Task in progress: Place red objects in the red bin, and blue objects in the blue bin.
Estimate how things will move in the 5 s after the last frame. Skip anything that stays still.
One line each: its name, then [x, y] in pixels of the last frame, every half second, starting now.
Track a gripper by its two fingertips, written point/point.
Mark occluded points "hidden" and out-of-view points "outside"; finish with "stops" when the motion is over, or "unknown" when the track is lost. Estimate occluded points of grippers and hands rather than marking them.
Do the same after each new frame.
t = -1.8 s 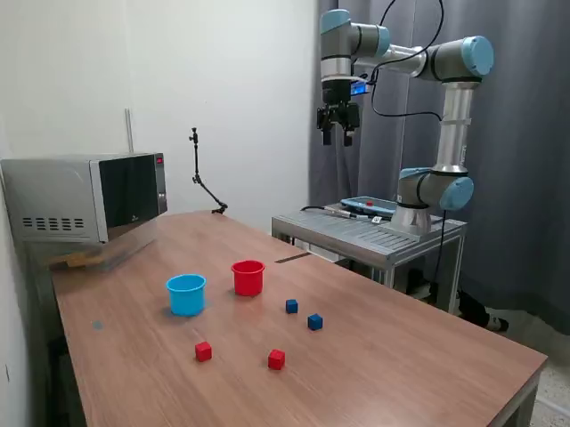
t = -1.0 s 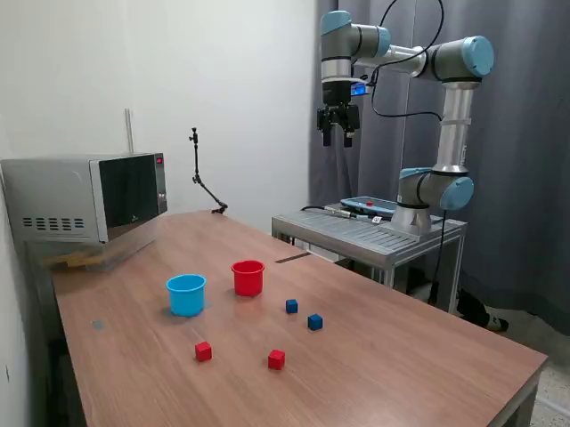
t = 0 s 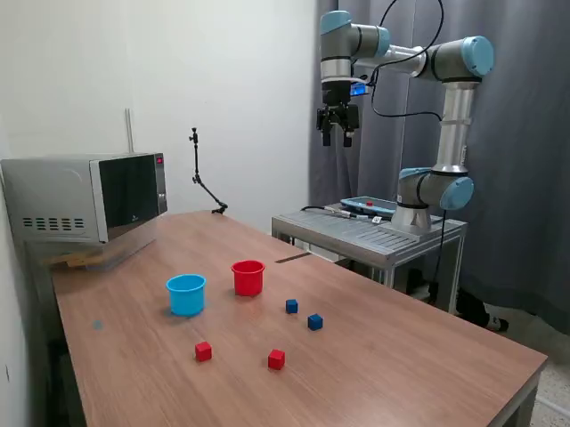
gripper: [328, 146]/[347, 146] [328, 145]/[347, 146] [327, 145]/[346, 146] [326, 147]/[346, 147] [326, 146]/[344, 147] [320, 154]/[337, 156] [315, 175]/[334, 179] [318, 212]/[337, 219] [316, 239]/[333, 250] [311, 258]/[326, 271] [305, 270]/[316, 284]

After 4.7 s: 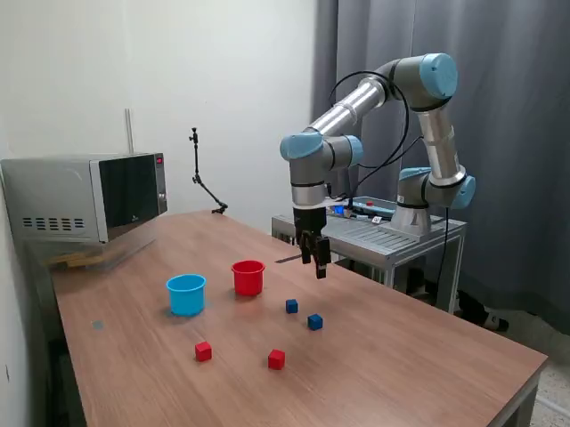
gripper: [308, 264]/[321, 277] [303, 274]/[314, 289] [292, 284]/[299, 299] [289, 293]/[301, 306] [295, 296]/[307, 310] [291, 295]/[303, 308] [291, 294]/[301, 307] [295, 296]/[305, 309] [290, 294]/[303, 307] [293, 297]/[307, 310] [294, 298]/[308, 310]

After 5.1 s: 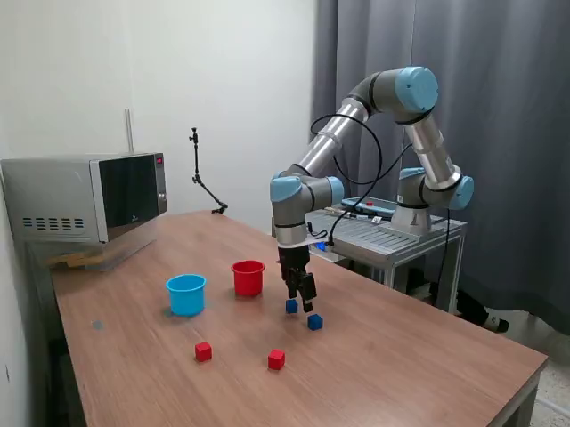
small blue cube: [291, 306] [291, 306] [291, 306] [291, 306] [291, 306] [291, 306] [290, 307] [284, 299] [259, 280] [226, 258] [211, 257]
gripper: [294, 298]/[308, 310] [292, 300]/[306, 313] [289, 301]/[303, 315] [286, 300]/[299, 313] [286, 299]/[299, 313] [287, 299]/[300, 313] [289, 307]/[289, 307] [287, 302]/[287, 302] [259, 282]/[259, 282] [223, 256]/[223, 256] [210, 260]/[210, 260]

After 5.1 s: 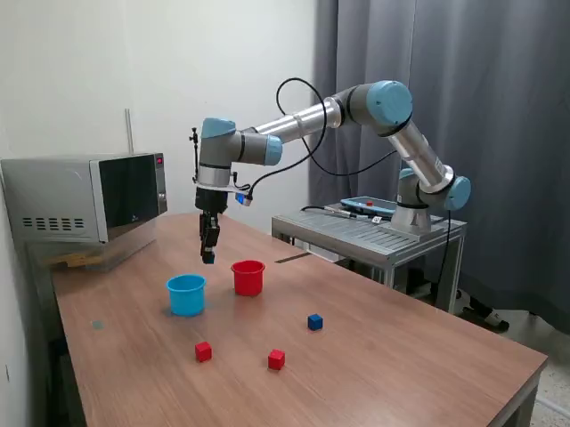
small blue cube: [208, 257] [196, 254] [189, 256] [191, 262] [193, 268] [195, 272] hidden hidden hidden hidden hidden
gripper: [206, 258]/[206, 258] [187, 248]/[187, 248] [187, 256]/[187, 256] [189, 265]/[189, 265] [191, 268]/[191, 268] [193, 274]/[193, 274] [193, 274]/[193, 274] [194, 266]/[200, 279] [247, 268]/[259, 282] [305, 265]/[318, 281] [332, 275]/[347, 294]

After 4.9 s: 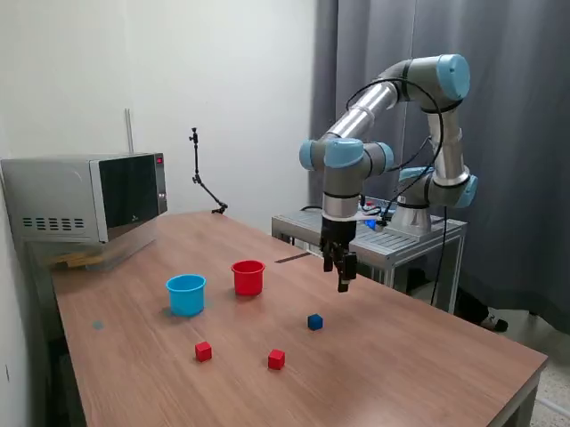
gripper: [329, 272]/[343, 290] [342, 295]/[361, 315] [342, 308]/[367, 326] [324, 302]/[346, 319] [312, 301]/[331, 319] [307, 305]/[326, 323] [308, 306]/[327, 324] [309, 308]/[328, 326] stops

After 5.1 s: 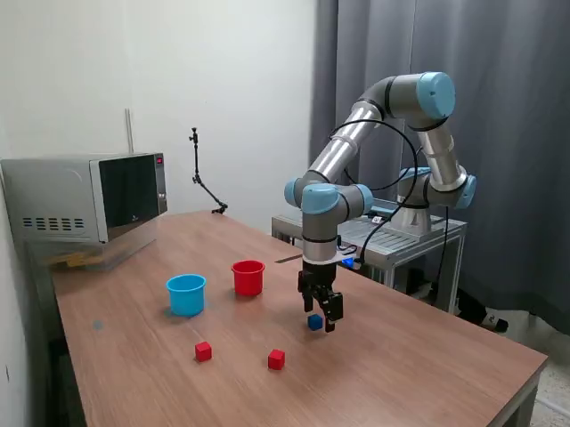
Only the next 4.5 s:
small blue cube: [315, 322] [316, 323] [316, 323] [310, 319] [279, 294] [244, 269] [212, 260] [198, 264] [192, 268] hidden
gripper: [310, 312]/[330, 330] [310, 312]/[329, 330] [315, 320]/[322, 327] [318, 325]/[318, 325] [295, 310]/[295, 310] [245, 271]/[245, 271] [210, 261]/[210, 261] [198, 268]/[198, 268] [193, 271]/[193, 271] [191, 273]/[191, 273]

